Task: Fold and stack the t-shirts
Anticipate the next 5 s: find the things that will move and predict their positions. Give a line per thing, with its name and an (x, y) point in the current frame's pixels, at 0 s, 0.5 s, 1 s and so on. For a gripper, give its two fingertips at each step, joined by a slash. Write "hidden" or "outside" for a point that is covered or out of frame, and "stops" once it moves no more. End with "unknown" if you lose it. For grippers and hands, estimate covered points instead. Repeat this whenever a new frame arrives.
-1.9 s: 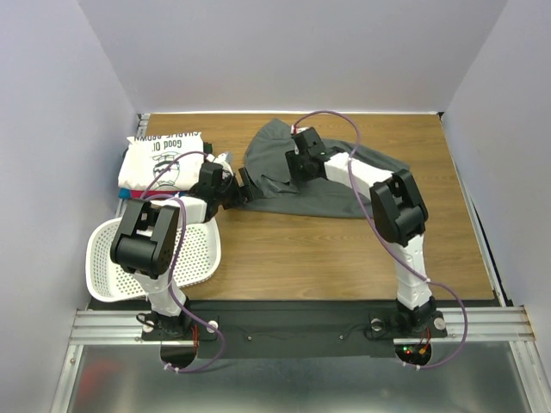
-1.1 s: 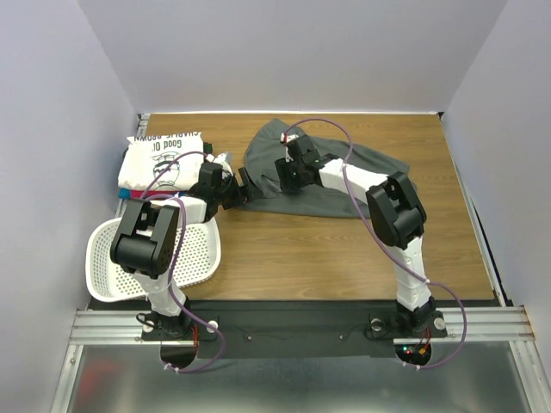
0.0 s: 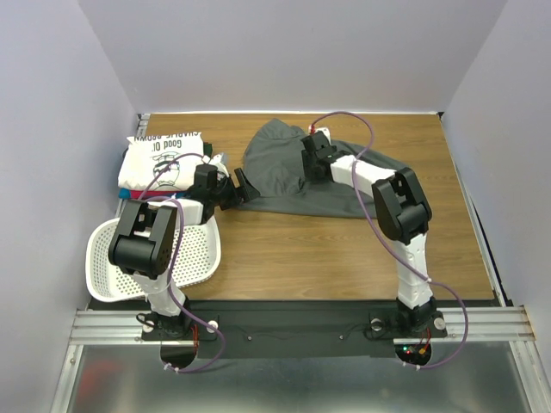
dark grey t-shirt: (319, 172) (319, 172) (319, 172) (318, 175) (317, 188) (312, 199) (312, 199) (312, 199) (314, 193) (315, 186) (314, 186)
robot's left gripper: (240, 199)/(259, 193) (239, 199)/(258, 192) (267, 176)/(287, 172) (271, 192)/(290, 189) (263, 204)/(282, 201) (254, 207)/(275, 202) (260, 201)/(282, 198) (259, 208)/(281, 205) (261, 207)/(282, 205) (264, 203)/(285, 200) (265, 197)/(287, 194)
robot's right gripper: (313, 175)/(330, 172) (325, 164)/(344, 162) (350, 189)/(369, 190) (344, 198)/(362, 200) (343, 218)/(361, 222) (362, 203)/(381, 209) (394, 198)/(411, 206) (399, 196)/(410, 202) (401, 176)/(411, 181) (397, 170)/(415, 178) (391, 187)/(406, 194)

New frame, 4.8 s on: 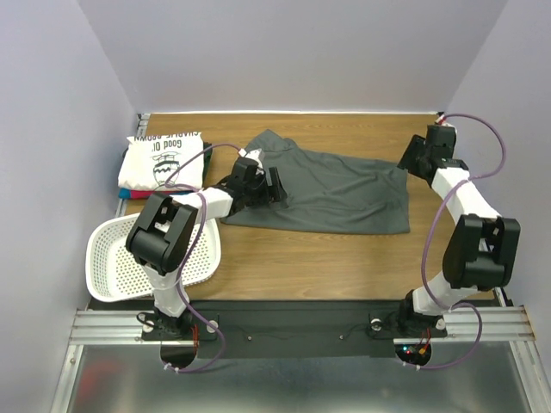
robot's left gripper: (266, 199)/(287, 195) (260, 196)/(281, 192) (254, 194)/(275, 190) (263, 187)/(283, 183) (264, 187)/(284, 182) (264, 187)/(283, 182) (263, 186)/(282, 181) (258, 192)/(278, 188) (256, 212)/(275, 207) (249, 212)/(270, 207) (255, 170)/(277, 166)
robot's right gripper: (403, 164)/(419, 172) (386, 195)/(400, 201) (385, 200)/(399, 206) (391, 202)/(397, 204) (400, 201)/(402, 202) (410, 199)/(412, 200) (402, 194)/(421, 202) (383, 207)/(400, 215) (383, 209)/(401, 217) (388, 206)/(407, 214) (384, 191)/(403, 198)

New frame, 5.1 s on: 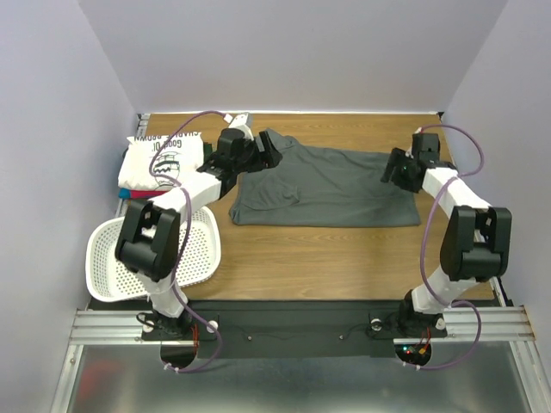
dark grey t-shirt: (323, 182) (323, 182) (321, 186) (319, 206) (319, 219) stops
robot's left gripper: (261, 160)/(283, 156) (269, 181)/(290, 177) (265, 188)/(286, 186) (263, 206)/(284, 205) (255, 193)/(281, 190) (247, 148)/(269, 145) (251, 154)/(273, 152) (253, 160)/(274, 158) (254, 160)/(274, 158) (268, 159)/(269, 159) (268, 154)/(268, 154)
robot's right gripper: (379, 179)/(398, 186) (349, 183)/(367, 187) (348, 194)/(367, 197) (350, 216)/(369, 220) (353, 209)/(374, 213) (380, 177)/(401, 185) (397, 186)/(417, 195) (402, 188)/(411, 192) (407, 189)/(407, 189) stops

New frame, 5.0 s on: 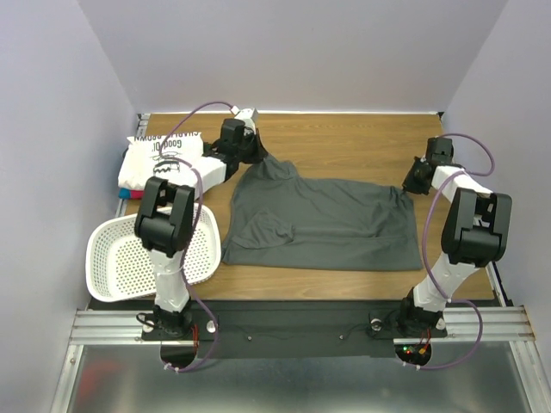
dark grey t-shirt: (319, 218) (320, 221) (321, 226) (321, 231) stops
robot's left gripper: (267, 153)/(267, 153) (260, 169)/(260, 169) (249, 175)/(249, 175) (246, 193)/(246, 193) (233, 197)/(252, 196) (259, 191)/(279, 191) (273, 201)/(276, 202) (279, 208)/(279, 208) (266, 233)/(289, 231) (255, 203)/(277, 200) (258, 206)/(271, 205)
robot's right gripper: (404, 188)/(404, 188) (407, 190)/(407, 190) (412, 193)/(412, 193) (416, 202)/(417, 202) (417, 198)/(430, 205) (409, 200)/(422, 206) (405, 197)/(418, 203) (403, 197)/(416, 202) (397, 196)/(410, 201) (392, 199)/(406, 203) (389, 200)/(402, 204)

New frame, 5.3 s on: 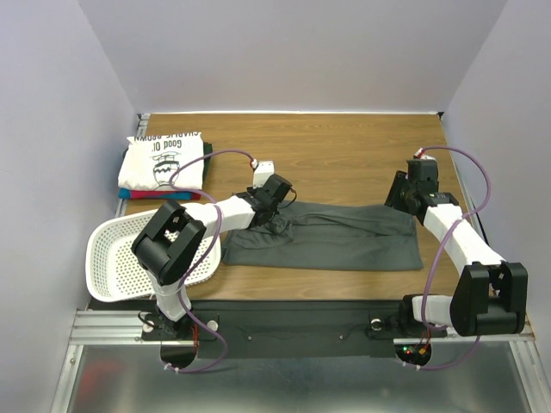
robot's left gripper: (264, 206)/(265, 206) (257, 213)/(257, 213) (252, 215)/(261, 214) (250, 216)/(264, 214) (257, 214)/(260, 214) (256, 218)/(256, 218) (258, 232)/(258, 232) (260, 242)/(265, 241) (239, 225)/(260, 217) (240, 202)/(260, 195) (251, 205)/(270, 199)
robot's right gripper: (388, 200)/(401, 204) (387, 200)/(400, 204) (384, 201)/(397, 205) (383, 201)/(396, 205) (382, 202)/(396, 205) (382, 202)/(395, 205) (372, 204)/(385, 206) (323, 212)/(337, 210) (286, 222)/(298, 218) (276, 229)/(288, 224) (277, 238)/(289, 232)

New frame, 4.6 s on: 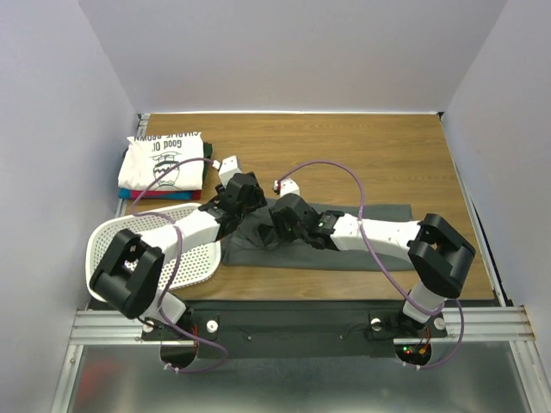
robot's left gripper: (242, 201)/(262, 194) (251, 205)/(270, 199) (249, 207)/(267, 201) (247, 206)/(265, 199) (248, 206)/(266, 200) (250, 206)/(267, 201) (249, 206)/(267, 201) (248, 205)/(265, 199) (247, 205)/(264, 199) (251, 195)/(268, 190) (270, 221)/(287, 218)
robot's right gripper: (276, 231)/(289, 226) (277, 239)/(289, 233) (289, 232)/(302, 228) (298, 229)/(312, 226) (279, 232)/(293, 226) (272, 231)/(285, 225) (270, 220)/(275, 217) (273, 225)/(273, 225) (277, 251)/(287, 239) (325, 207)/(344, 203) (389, 202)/(407, 208)

